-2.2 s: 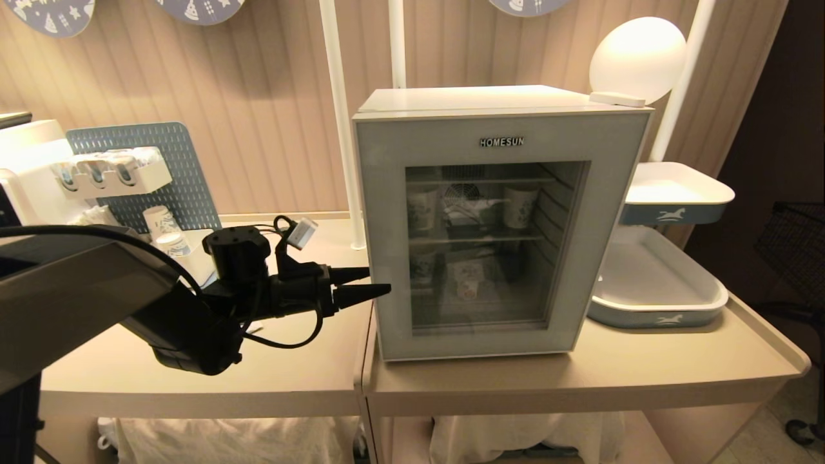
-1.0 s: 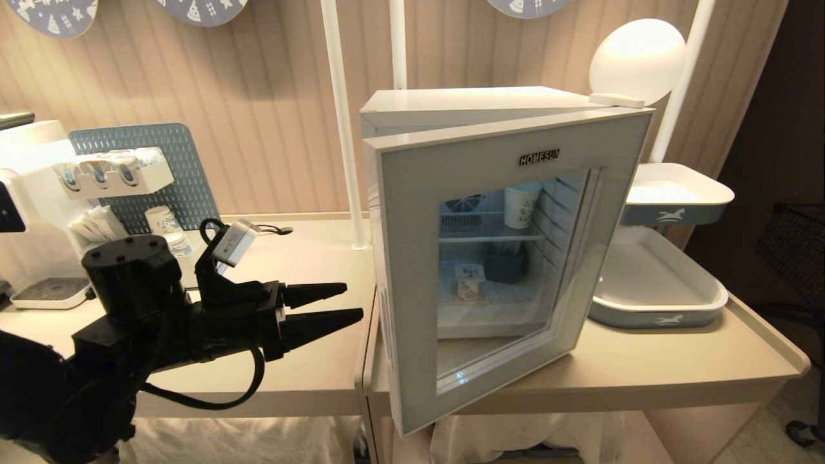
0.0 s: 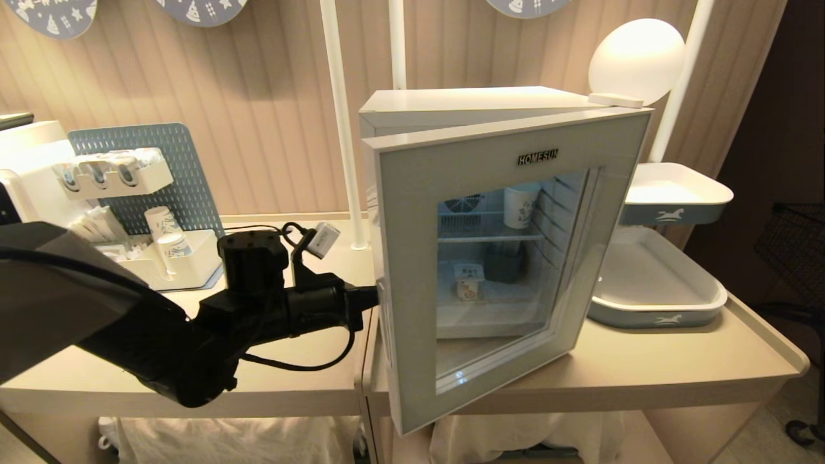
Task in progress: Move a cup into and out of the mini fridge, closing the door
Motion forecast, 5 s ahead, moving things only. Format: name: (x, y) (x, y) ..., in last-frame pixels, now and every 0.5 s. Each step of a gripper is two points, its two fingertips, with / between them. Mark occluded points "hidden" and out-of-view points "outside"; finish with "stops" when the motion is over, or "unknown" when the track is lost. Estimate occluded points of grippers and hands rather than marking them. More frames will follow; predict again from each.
mini fridge glass door: (508, 264) (522, 280) (562, 304) (639, 305) (717, 307) (710, 305) (706, 304) (706, 304) (706, 304) (706, 304) (700, 300)
robot's left gripper: (395, 286)/(396, 286) (421, 314)/(422, 315) (499, 355)/(500, 357) (614, 430)/(616, 432) outside (489, 342)/(491, 343) (255, 249)/(257, 249) outside outside outside outside

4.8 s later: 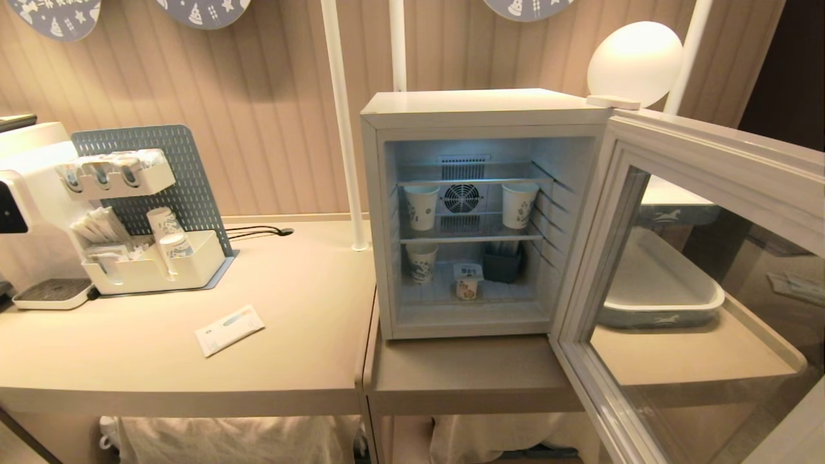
mini fridge glass door: (706, 304) (690, 294) (657, 272) (676, 268) (719, 268) (747, 268) (757, 282) (767, 295) (776, 307) (782, 306) (785, 301)
small yogurt cup: (468, 281) (465, 272) (459, 250) (472, 247) (510, 247) (546, 247) (557, 262) (568, 276) (576, 287) (583, 285) (588, 279)

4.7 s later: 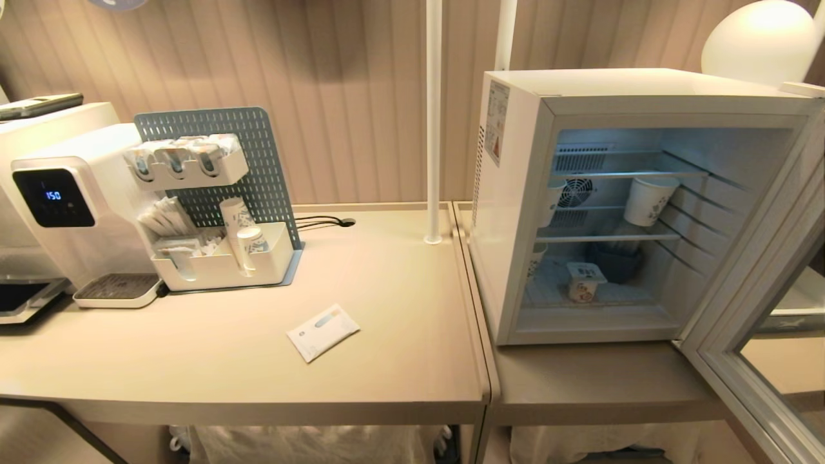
small yogurt cup: (585, 282) (590, 277) (595, 272) stops
robot's right gripper: outside outside outside outside (681, 320)/(699, 315) (611, 315)/(651, 305) (589, 304)/(638, 297) (578, 302)/(630, 299) (570, 282)/(622, 280) (564, 269)/(615, 268) (561, 268)/(612, 266)

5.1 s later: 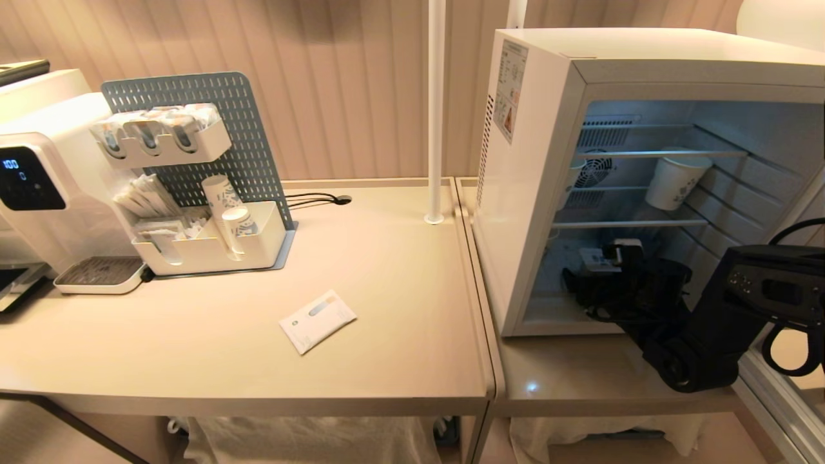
small yogurt cup: (597, 269) (603, 269) (620, 277) (699, 258) hidden hidden hidden hidden hidden hidden hidden
robot's right gripper: (563, 269)/(611, 268) (584, 267)/(600, 267) (597, 275)/(615, 274) (661, 252)/(684, 252) outside outside outside outside stops

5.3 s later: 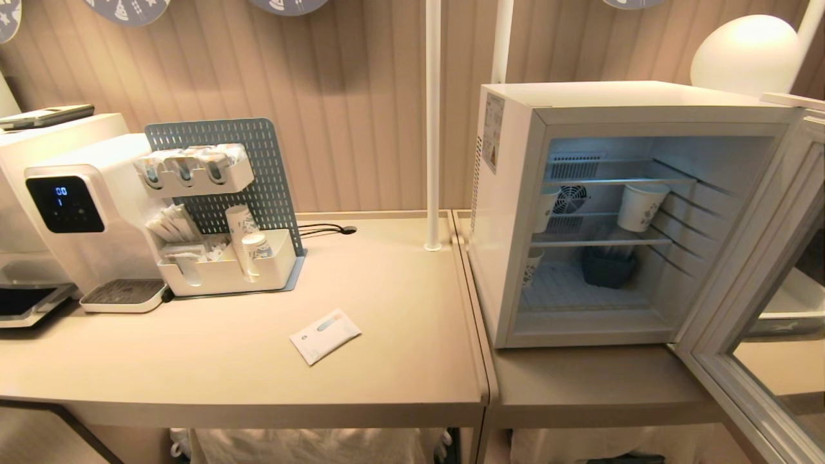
mini fridge glass door: (780, 308) (792, 314) (806, 328) (816, 338) hidden hidden hidden hidden hidden hidden hidden
small yogurt cup: hidden hidden hidden hidden hidden hidden hidden hidden (754, 356) (672, 342) (635, 328)
robot's right gripper: outside outside outside outside outside outside outside outside (713, 355)/(736, 352) (636, 343)/(655, 343) (613, 324)/(631, 325)

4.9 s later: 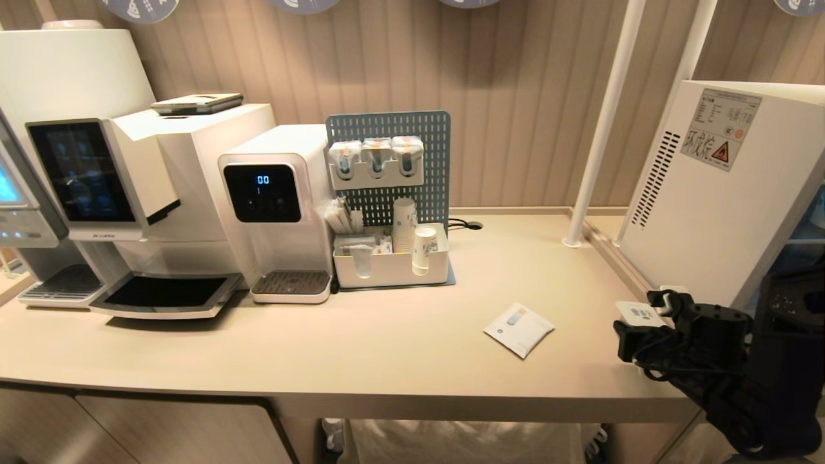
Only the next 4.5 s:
small yogurt cup: (637, 326) (621, 343) (615, 339) (614, 338) (619, 342) stops
robot's right gripper: (615, 323)/(632, 323) (603, 345)/(621, 345) (599, 347)/(616, 347) (599, 345)/(616, 345) (603, 349)/(621, 349) (597, 351)/(628, 351) (598, 357)/(643, 356) (619, 357)/(678, 356) (691, 323)/(721, 323) outside

